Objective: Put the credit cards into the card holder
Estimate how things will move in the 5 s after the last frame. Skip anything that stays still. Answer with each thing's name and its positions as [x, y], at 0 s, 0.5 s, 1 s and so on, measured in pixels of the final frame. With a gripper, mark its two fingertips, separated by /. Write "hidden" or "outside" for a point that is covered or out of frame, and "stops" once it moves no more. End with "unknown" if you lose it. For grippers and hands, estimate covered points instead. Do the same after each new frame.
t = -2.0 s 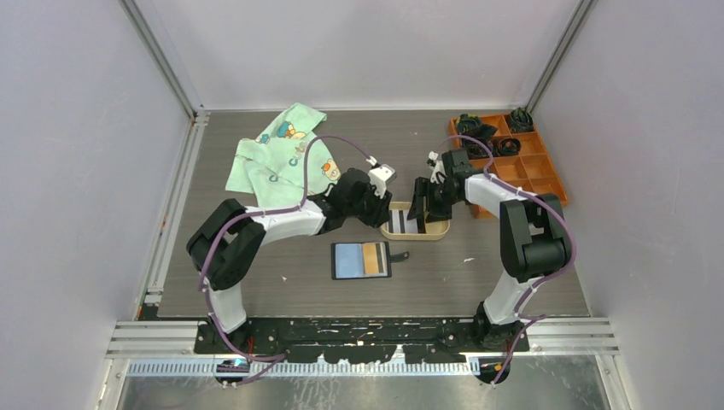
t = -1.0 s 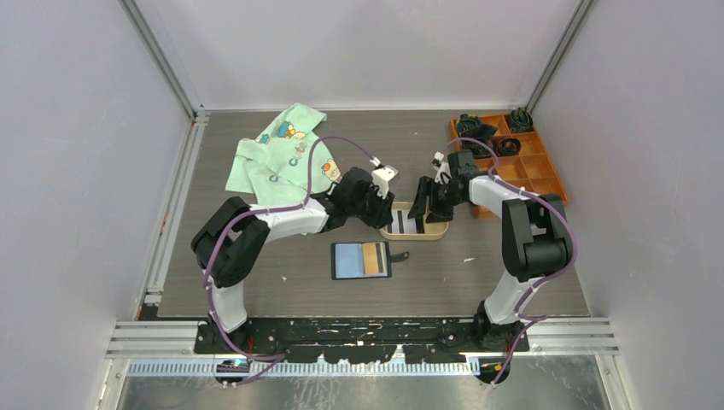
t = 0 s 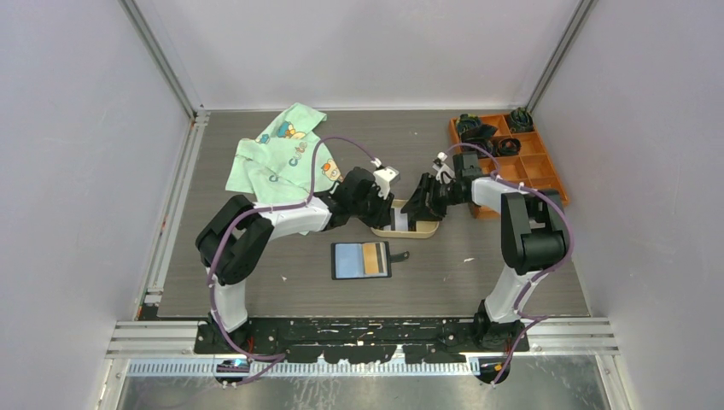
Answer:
robot's left gripper: [387, 218]/[392, 222] [382, 209]/[391, 215] [350, 211]/[372, 223] [351, 220]/[370, 224] [360, 215]/[374, 216] [366, 220]/[373, 220] [369, 221]/[376, 222] [371, 223]/[377, 223] stops
robot's right gripper: [402, 212]/[411, 218] [406, 215]/[417, 219] [415, 194]/[430, 191] [404, 195]/[422, 191] [399, 211]/[424, 213] [395, 215]/[420, 217] [393, 210]/[411, 216] [397, 208]/[412, 214] [400, 213]/[418, 217] [400, 208]/[414, 215] [393, 205]/[403, 211]

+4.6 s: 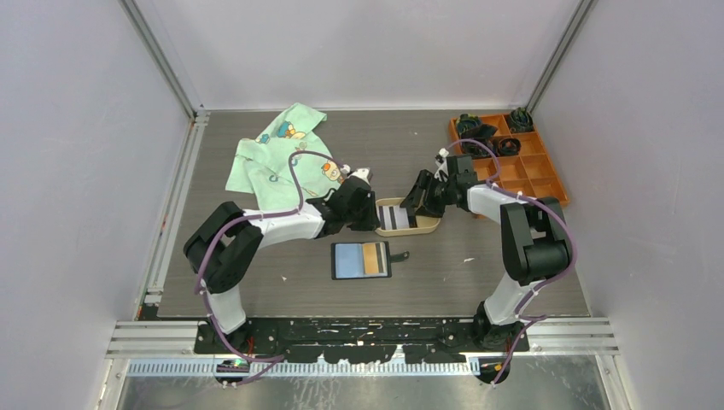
silver printed card with black stripe: [391, 217] [402, 219] [410, 220] [411, 220] [412, 220] [412, 219] [412, 219] [413, 219] [408, 220] stops
robot's right gripper: [400, 206]/[413, 213] [392, 206]/[401, 212] [394, 211]/[403, 216] [395, 212]/[403, 215] [392, 210]/[401, 214] [392, 209]/[397, 212] [388, 213]/[392, 215] [390, 212]/[395, 215] stops

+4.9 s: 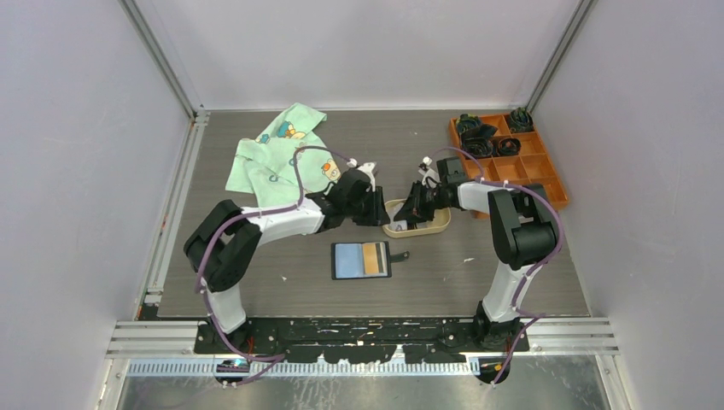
silver card with black stripe: [404, 214] [407, 214] [410, 214] [415, 213] [416, 207] [405, 199] [389, 198] [385, 208] [385, 228] [383, 246] [377, 254]
robot's left gripper: [381, 219]/[389, 220] [371, 214]/[380, 215] [361, 225]/[370, 226] [357, 229]/[366, 231] [349, 227]/[366, 231] [369, 229]/[379, 234] [385, 216]/[389, 219] [387, 221]/[387, 221] [379, 249]/[380, 249] [372, 244]/[375, 250] [320, 256]/[338, 260]
robot's right gripper: [395, 220]/[397, 220] [397, 216]/[400, 218] [401, 215]/[405, 218] [409, 214]/[410, 216] [421, 207]/[421, 207] [399, 202]/[399, 202] [388, 200]/[388, 200] [387, 211]/[390, 207] [387, 238]/[386, 232] [386, 236]/[386, 236] [377, 251]/[377, 251]

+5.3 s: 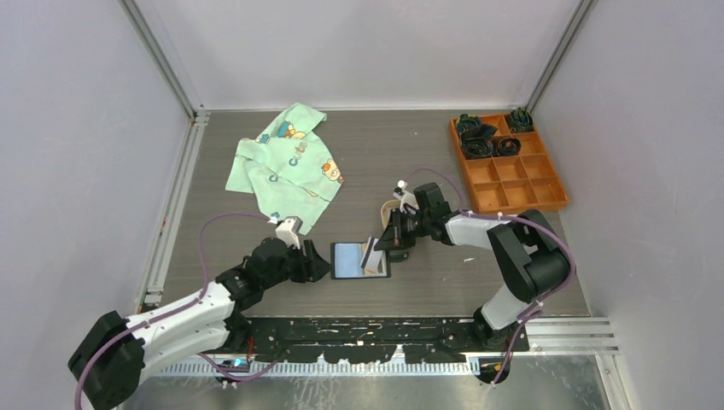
silver card with black stripe: [372, 255] [369, 257] [365, 260] [361, 261] [360, 262] [360, 263] [359, 263] hidden hidden hidden hidden
robot's left gripper: [318, 265]/[331, 266] [321, 267]/[332, 267] [323, 267]/[333, 267] [322, 265]/[332, 265] [322, 264]/[332, 264] [325, 263]/[334, 263] [336, 257]/[343, 257] [365, 266]/[372, 268] [378, 261]/[386, 263] [374, 262]/[382, 264] [369, 261]/[378, 263]
robot's right gripper: [375, 248]/[375, 248] [371, 252]/[371, 252] [367, 253]/[367, 253] [363, 257]/[363, 257] [361, 257]/[363, 257] [360, 257]/[362, 258] [358, 257]/[361, 257] [357, 258]/[361, 258] [357, 257]/[361, 258] [356, 255]/[361, 256] [354, 252]/[362, 252]

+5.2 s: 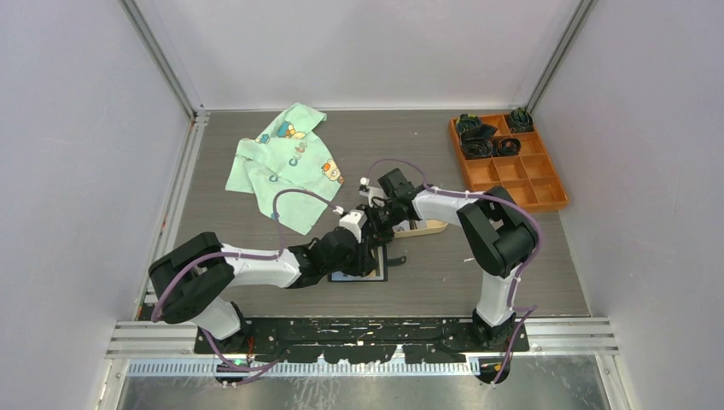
robot's left gripper: [367, 260]/[376, 262] [359, 255]/[368, 257] [332, 251]/[341, 254] [320, 258]/[330, 259] [323, 262]/[332, 263] [322, 263]/[331, 264] [318, 265]/[328, 266] [322, 265]/[331, 265] [319, 262]/[330, 263] [319, 269]/[329, 269] [323, 267]/[333, 267]
robot's right gripper: [354, 251]/[363, 250] [355, 251]/[366, 250] [362, 253]/[363, 253] [363, 260]/[364, 260] [358, 261]/[358, 261] stops

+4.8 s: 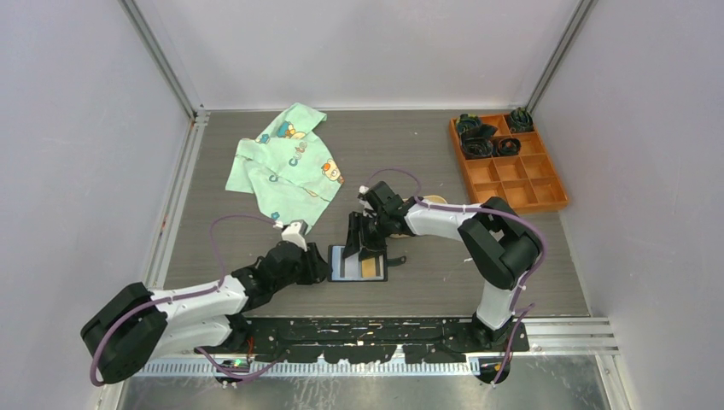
robot's left gripper: [321, 268]/[331, 268] [321, 268]/[331, 268] [321, 266]/[331, 266] [323, 266]/[333, 266] [327, 265]/[336, 264] [330, 266]/[337, 264] [332, 268]/[339, 267] [335, 267]/[341, 266] [346, 264]/[353, 262] [365, 267]/[373, 266] [350, 243]/[366, 250]
robot's right gripper: [345, 256]/[359, 258] [343, 258]/[355, 260] [351, 256]/[353, 256] [353, 260]/[354, 260] [353, 260]/[354, 260] [353, 260]/[354, 260] [353, 260]/[354, 260] [353, 259]/[356, 259] [370, 225]/[374, 223] [390, 207]/[410, 189] [391, 214]/[405, 213]

